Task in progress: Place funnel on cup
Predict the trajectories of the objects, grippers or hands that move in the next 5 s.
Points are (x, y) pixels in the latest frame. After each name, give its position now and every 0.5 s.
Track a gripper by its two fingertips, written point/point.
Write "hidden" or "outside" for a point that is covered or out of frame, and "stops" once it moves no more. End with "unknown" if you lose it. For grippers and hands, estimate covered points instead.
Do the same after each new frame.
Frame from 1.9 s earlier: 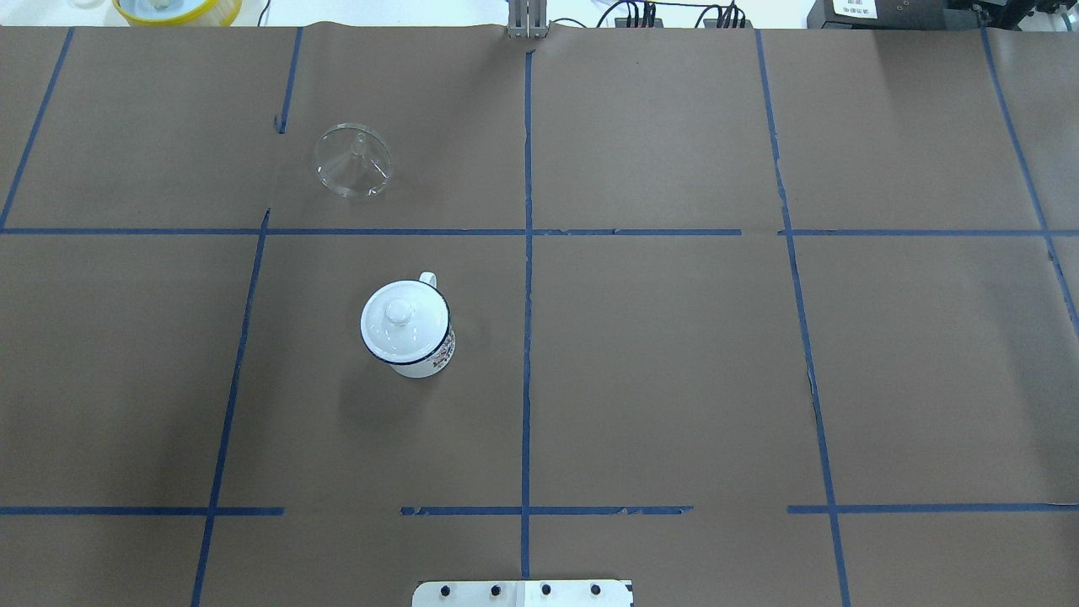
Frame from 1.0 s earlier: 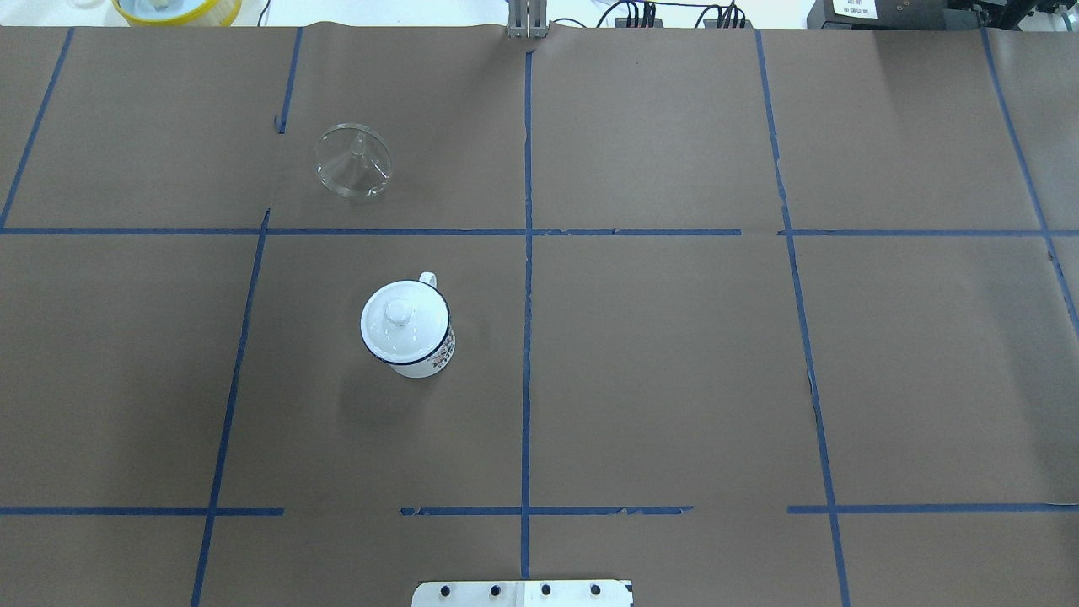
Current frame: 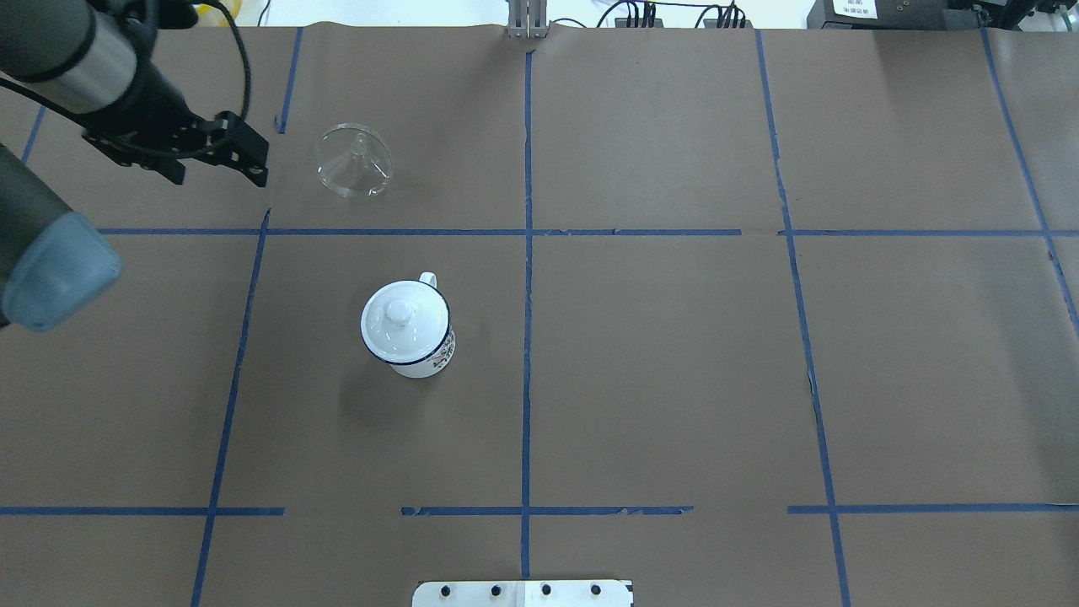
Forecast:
white round lid with knob: (405, 320) (405, 320) (405, 320) (405, 320) (405, 320) (404, 320) (371, 304) (319, 304) (286, 312) stops
robot's left gripper: (190, 180)/(265, 183) (308, 250)/(382, 247) (358, 301)/(425, 296) (372, 314)/(426, 311) (379, 315)/(419, 313) (387, 315)/(415, 313) (369, 301)/(398, 299) (282, 298)/(311, 297) (264, 310)/(289, 309) (261, 314)/(288, 313) (246, 302)/(310, 299)

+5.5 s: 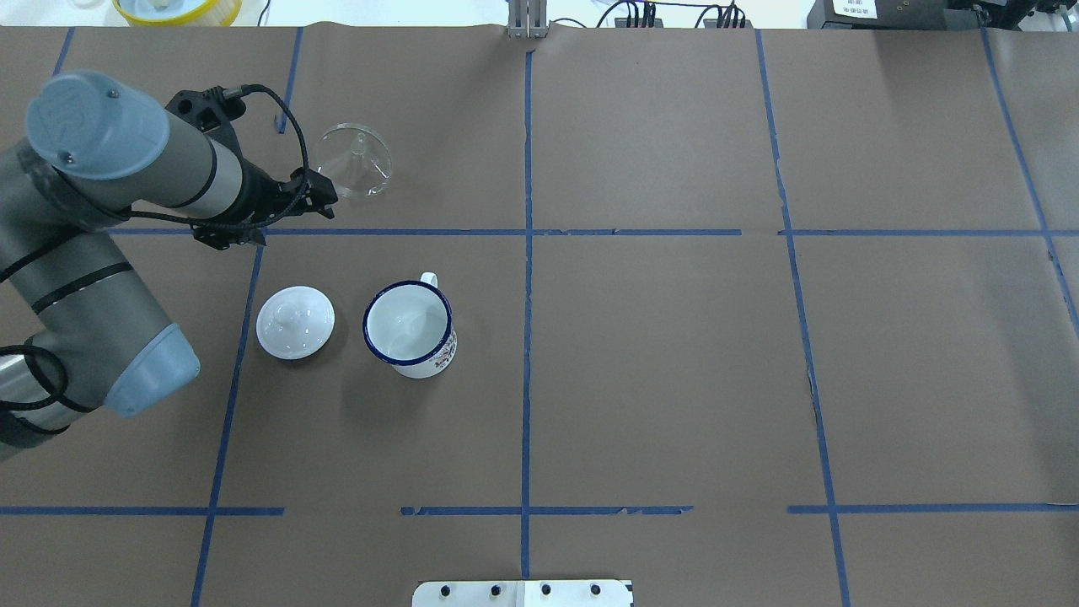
clear glass funnel: (354, 162) (354, 162) (352, 164) (349, 165) (350, 169) (349, 143) (300, 145) (285, 200) (368, 312) (396, 318) (398, 317)
robot's left gripper: (266, 240)/(329, 215) (330, 197)/(372, 147) (349, 184)/(378, 130) (353, 175)/(376, 128) (365, 153)/(375, 133) (369, 112)/(371, 108) (327, 108)/(331, 104) (333, 171)/(338, 167) (414, 291)/(420, 288) (442, 309)/(447, 307) (442, 309)/(447, 308)

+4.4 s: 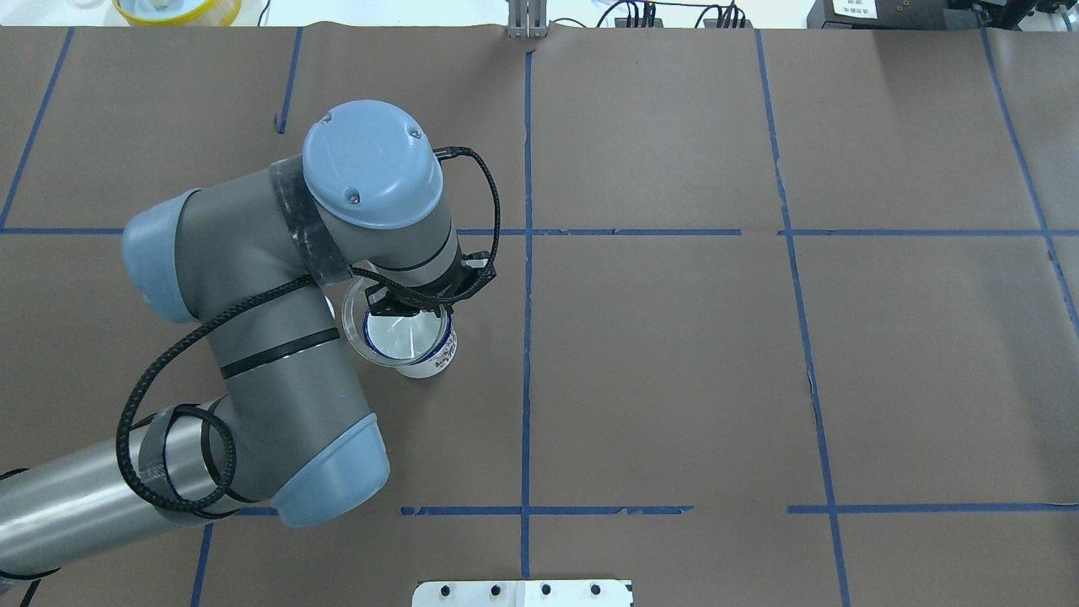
robot's left gripper: (440, 309)/(446, 308) (442, 309)/(448, 307) (440, 314)/(446, 312) (424, 321)/(462, 311) (400, 319)/(475, 301) (313, 221)/(393, 218) (61, 125)/(139, 140) outside outside outside outside

